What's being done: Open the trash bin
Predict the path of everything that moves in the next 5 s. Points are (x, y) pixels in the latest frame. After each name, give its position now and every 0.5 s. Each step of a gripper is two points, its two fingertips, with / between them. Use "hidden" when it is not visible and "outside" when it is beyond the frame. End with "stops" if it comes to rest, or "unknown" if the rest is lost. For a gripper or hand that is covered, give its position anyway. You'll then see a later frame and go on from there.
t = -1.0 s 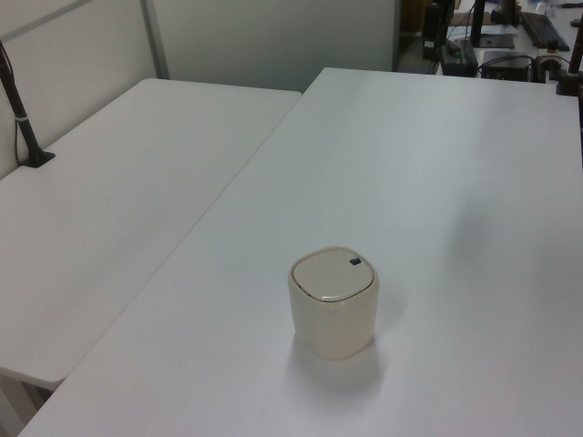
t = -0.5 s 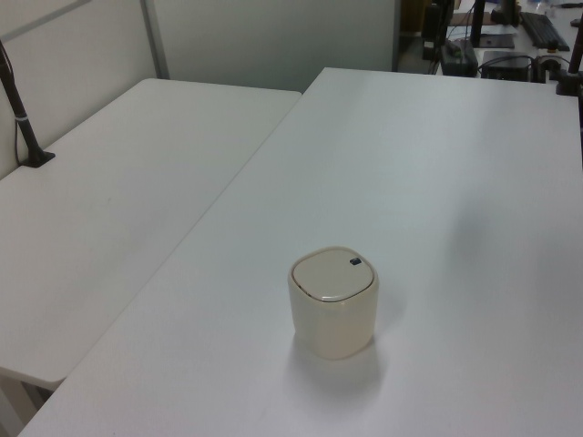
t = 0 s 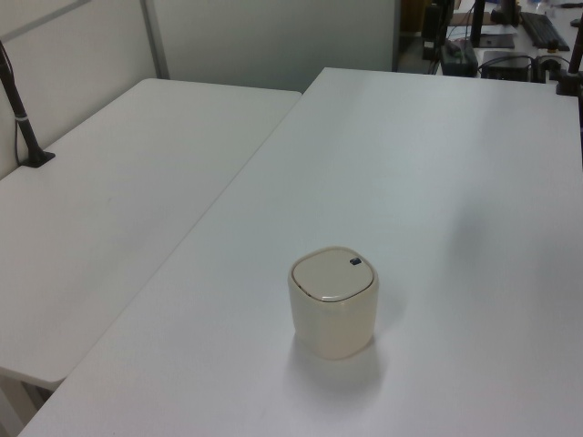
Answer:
gripper: (439, 46)/(429, 60) (439, 46)/(429, 60) (437, 48)/(430, 62) (429, 57)/(428, 73) (422, 87)/(415, 102) (409, 144)/(404, 149) (379, 201)/(378, 201) (363, 228)/(363, 228) (355, 258)/(355, 258) (349, 259)/(348, 259) (342, 197)/(342, 197)

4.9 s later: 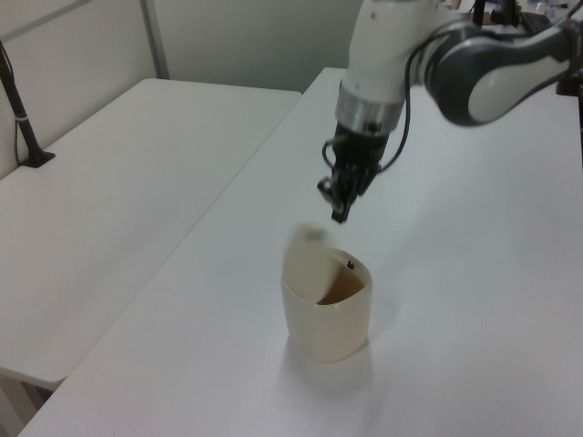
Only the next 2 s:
gripper: (338, 221)/(338, 221) (369, 144)/(368, 144) (407, 82)/(405, 83) (429, 54)/(415, 60) (435, 41)/(419, 52)

